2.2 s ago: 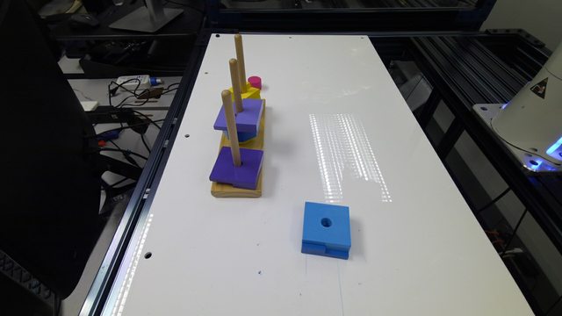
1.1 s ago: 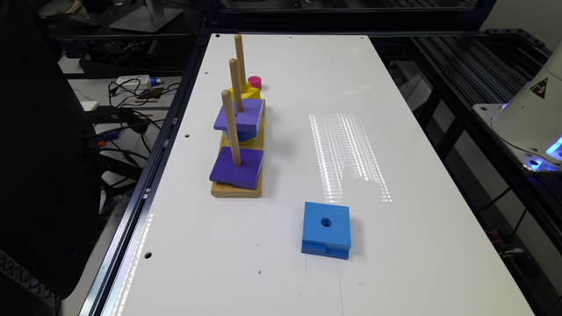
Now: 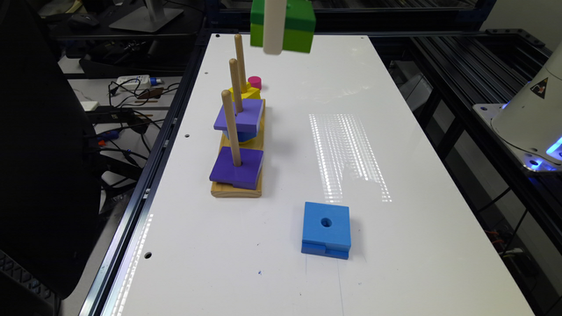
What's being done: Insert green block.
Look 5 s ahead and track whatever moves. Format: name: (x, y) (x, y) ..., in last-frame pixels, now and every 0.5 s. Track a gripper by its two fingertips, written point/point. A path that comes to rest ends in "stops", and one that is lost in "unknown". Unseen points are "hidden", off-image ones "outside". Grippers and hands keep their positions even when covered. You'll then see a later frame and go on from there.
green square block: (283, 23) (264, 51) (252, 72) (248, 80) (246, 82) (246, 83) (247, 83) (247, 83) (247, 83) (245, 83) (241, 82)
white robot gripper: (272, 53)/(281, 23) (255, 79)/(265, 49) (244, 99)/(254, 68) (239, 106)/(250, 76) (238, 109)/(249, 78) (238, 110)/(249, 79) (239, 110)/(249, 79) (239, 110)/(249, 79) (239, 110)/(249, 79) (237, 109)/(248, 79) (232, 108)/(243, 78)

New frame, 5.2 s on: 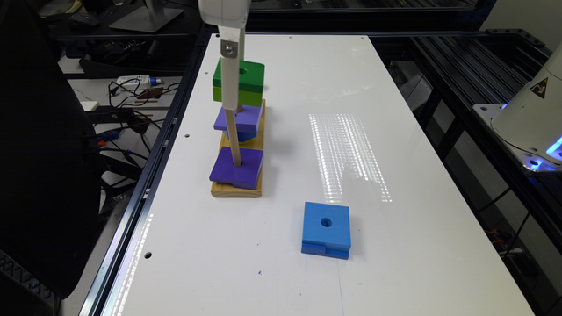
green square block: (239, 82) (229, 86) (227, 87) (227, 86) (227, 84) (227, 82) (226, 81) (226, 83) (226, 84) (225, 88) (225, 92)
white robot gripper: (230, 108)/(241, 78) (220, 111)/(233, 82) (218, 112)/(231, 83) (217, 111)/(231, 82) (217, 109)/(230, 80) (217, 107)/(230, 79) (217, 106)/(230, 78) (217, 108)/(229, 80) (216, 109)/(229, 81) (216, 112)/(229, 85) (216, 116)/(228, 89)

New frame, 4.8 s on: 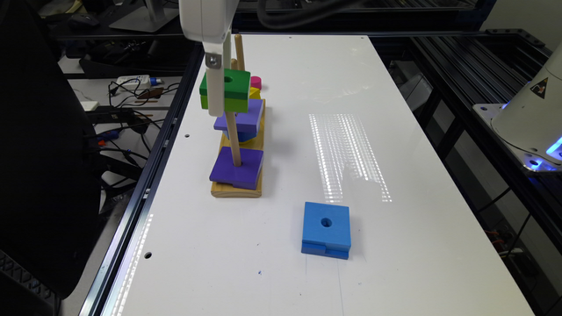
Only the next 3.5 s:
white robot gripper: (216, 114)/(228, 87) (216, 118)/(229, 91) (217, 121)/(229, 93) (217, 122)/(229, 94) (217, 123)/(229, 95) stops

